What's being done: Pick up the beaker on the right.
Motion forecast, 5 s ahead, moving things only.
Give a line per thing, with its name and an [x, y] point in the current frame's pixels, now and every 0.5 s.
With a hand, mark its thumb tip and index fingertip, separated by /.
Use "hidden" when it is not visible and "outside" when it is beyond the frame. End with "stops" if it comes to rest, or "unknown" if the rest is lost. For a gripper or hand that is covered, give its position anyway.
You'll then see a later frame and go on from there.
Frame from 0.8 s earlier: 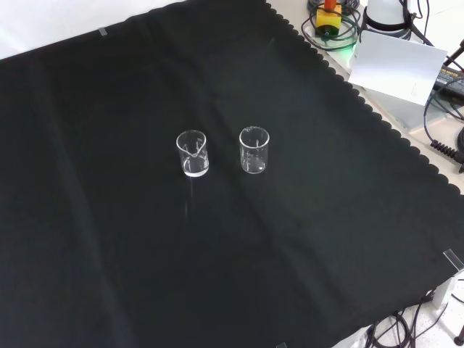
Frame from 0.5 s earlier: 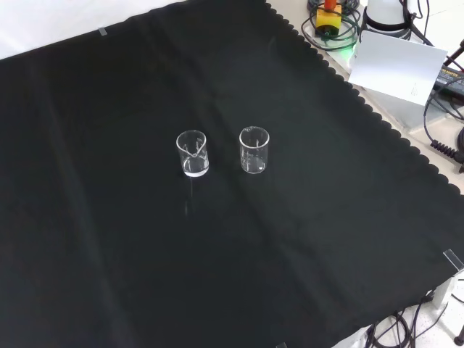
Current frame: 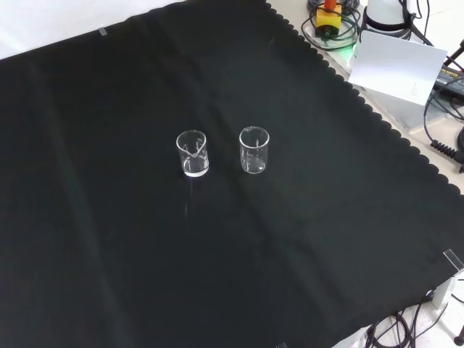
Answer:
white and black robot hand: outside outside outside outside [219, 65]/[167, 59] [213, 73]/[160, 68] [207, 91]/[154, 89] [210, 112]/[158, 113] [212, 121]/[161, 123] [213, 127]/[162, 130] [213, 132]/[163, 137]

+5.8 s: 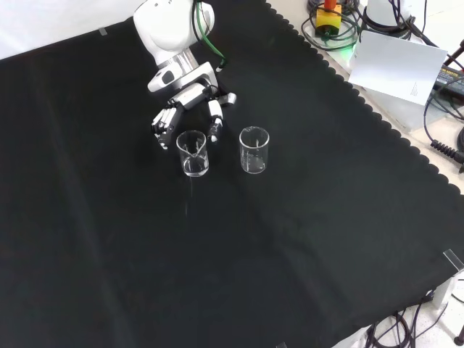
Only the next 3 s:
clear glass beaker: [193, 153] [193, 153] [193, 153] [193, 153] [192, 154] [190, 147] [188, 138]
white and black robot hand: [213, 141]/[165, 148] [213, 145]/[165, 152] [212, 149]/[164, 157] [214, 153]/[167, 161] [212, 155]/[168, 163] [211, 150]/[169, 156] [211, 143]/[171, 147]

